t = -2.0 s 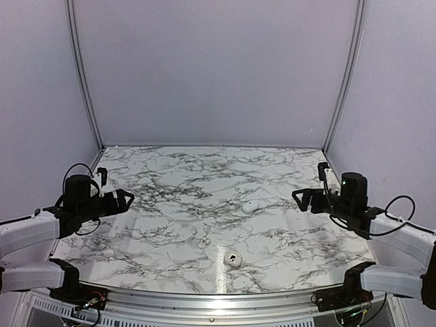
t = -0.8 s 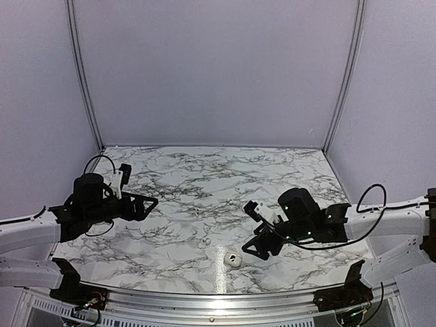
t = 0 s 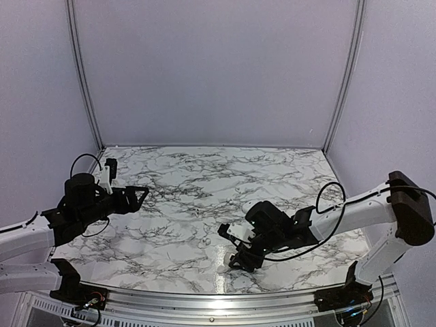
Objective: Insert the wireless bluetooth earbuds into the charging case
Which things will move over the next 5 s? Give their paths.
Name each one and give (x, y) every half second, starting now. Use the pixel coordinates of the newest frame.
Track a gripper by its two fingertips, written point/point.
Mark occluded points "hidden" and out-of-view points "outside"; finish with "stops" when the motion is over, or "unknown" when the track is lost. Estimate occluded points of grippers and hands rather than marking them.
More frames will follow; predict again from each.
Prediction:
cream earbud charging case: (233, 259) (233, 259) (230, 244) (220, 208) hidden hidden hidden hidden hidden hidden (192, 213)
robot's left gripper: (127, 191)/(147, 191) (134, 197)/(152, 198) (141, 202)/(156, 201) (159, 208)/(166, 209) (184, 210)/(189, 213) (196, 213)/(199, 216) (200, 213)/(204, 216) (201, 211)/(204, 213) (200, 209)/(204, 210) (201, 208)/(203, 209) (190, 213)/(191, 217)
robot's right gripper: (231, 266)/(237, 251) (233, 266)/(238, 254) (230, 254)/(235, 242) (218, 217)/(225, 202) (204, 217)/(211, 200) (200, 223)/(206, 205) (201, 221)/(207, 204) (200, 217)/(208, 200) (200, 216)/(208, 199) (201, 216)/(209, 199) (199, 222)/(213, 186)

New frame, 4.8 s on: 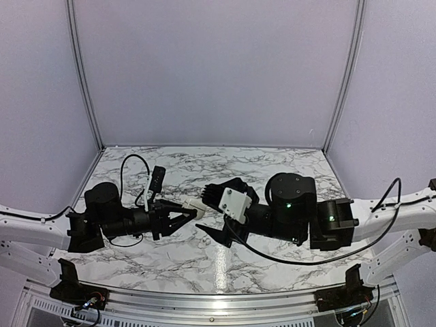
cream earbud charging case: (194, 209) (187, 221) (183, 225) (182, 222) (184, 225) (177, 223) (169, 220) (171, 226) stops
robot's left gripper: (193, 211)/(195, 214) (183, 223)/(184, 230) (182, 225)/(182, 233) (182, 222)/(182, 230) (183, 229)/(183, 238) (177, 223)/(177, 231) (167, 223)/(168, 230) (170, 228)/(171, 236) stops
robot's right gripper: (197, 224)/(211, 189) (194, 227)/(201, 193) (189, 228)/(195, 197) (191, 222)/(198, 195) (195, 201)/(205, 176) (203, 191)/(213, 165) (220, 177)/(229, 167) (203, 193)/(210, 188) (193, 202)/(198, 198) (190, 212)/(195, 208) (194, 213)/(197, 209)

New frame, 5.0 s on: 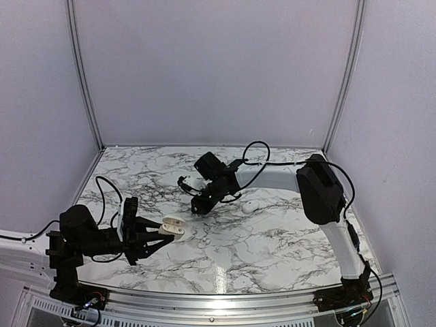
cream earbud charging case: (172, 228) (172, 228) (172, 228) (176, 231) (176, 230) (176, 230) (176, 233) (177, 235) (176, 235) (163, 227) (154, 213)
robot's left gripper: (171, 229)/(172, 237) (171, 228)/(172, 236) (171, 229)/(172, 237) (174, 232)/(176, 239) (174, 232)/(175, 240) (174, 232)/(175, 240) (174, 235)/(175, 243) (174, 237)/(175, 245) (174, 237)/(175, 245) (162, 228)/(164, 237) (153, 214)/(155, 224)
robot's right gripper: (194, 213)/(197, 209) (194, 215)/(197, 211) (198, 217)/(200, 214) (232, 240)/(234, 237) (244, 256)/(247, 253) (252, 260)/(256, 253) (245, 257)/(250, 250) (248, 258)/(251, 252) (249, 257)/(251, 254) (231, 225)/(233, 222) (213, 178)/(215, 174)

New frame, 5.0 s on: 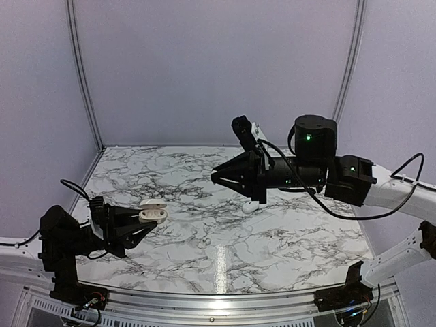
cream earbud charging case: (153, 212) (151, 197) (149, 195) (149, 194) (147, 194) (144, 193) (144, 192) (142, 191) (143, 191) (151, 204) (156, 209)
white wireless earbud: (214, 172) (188, 172) (170, 182) (160, 183) (154, 184) (154, 182) (153, 183) (154, 184) (155, 188) (164, 202) (170, 208)
robot's left gripper: (153, 212)/(155, 223) (151, 198)/(154, 207) (150, 196)/(153, 206) (150, 196)/(152, 205) (149, 196)/(152, 205) (146, 195)/(148, 204) (145, 195)/(148, 204) (144, 194)/(147, 202) (144, 194)/(147, 203) (152, 206)/(153, 216) (159, 211)/(158, 221)
robot's right gripper: (212, 178)/(213, 174) (186, 177)/(187, 173) (168, 186)/(169, 183) (160, 188)/(162, 184) (153, 189)/(154, 185) (153, 187)/(155, 183) (152, 188)/(154, 185) (152, 190)/(154, 185) (151, 205)/(159, 186) (178, 201)/(183, 175) (185, 213)/(184, 201)

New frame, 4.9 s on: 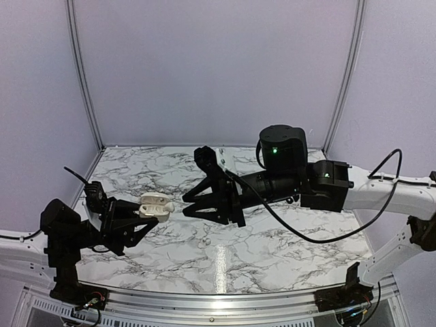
cream earbud charging case: (155, 208) (162, 215) (166, 217) (168, 218) (171, 219) (173, 219) (174, 219) (175, 220) (174, 220) (172, 219) (170, 220)
white wireless earbud: (169, 207) (176, 216) (179, 220) (181, 221) (182, 222) hidden hidden hidden hidden hidden (176, 225)
robot's left gripper: (157, 209)/(156, 220) (166, 220)/(164, 230) (168, 220)/(166, 230) (170, 220)/(168, 230) (172, 221)/(171, 231) (176, 222)/(174, 232) (176, 223)/(175, 233) (177, 223)/(175, 233) (175, 223)/(174, 234) (173, 222)/(171, 232) (172, 221)/(170, 231)
robot's right gripper: (184, 212)/(184, 200) (185, 219)/(184, 201) (186, 228)/(184, 204) (185, 229)/(183, 204) (179, 230)/(177, 205) (174, 229)/(173, 205) (170, 227)/(169, 203) (165, 224)/(165, 200) (164, 235)/(160, 200) (171, 217)/(170, 180) (174, 213)/(174, 178)

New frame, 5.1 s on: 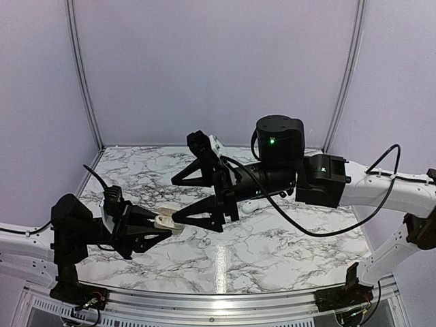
cream earbud charging case: (170, 220) (170, 218) (171, 215) (171, 214) (169, 213) (169, 214) (171, 213) (169, 203) stops
white wireless earbud: (176, 225) hidden hidden hidden hidden hidden (176, 217) (175, 205) (172, 200) stops
robot's left gripper: (172, 221)/(170, 231) (172, 220)/(170, 231) (172, 217)/(171, 227) (172, 216)/(172, 226) (171, 215)/(170, 225) (170, 216)/(169, 226) (172, 216)/(171, 225) (168, 202)/(169, 211) stops
robot's right gripper: (174, 217)/(173, 182) (172, 222)/(174, 189) (172, 215)/(177, 185) (169, 213)/(177, 186) (168, 214)/(174, 184) (171, 207)/(177, 179) (172, 211)/(175, 183) (227, 146)/(235, 135) (231, 183)/(244, 176) (232, 185)/(241, 180) (233, 192)/(240, 188)

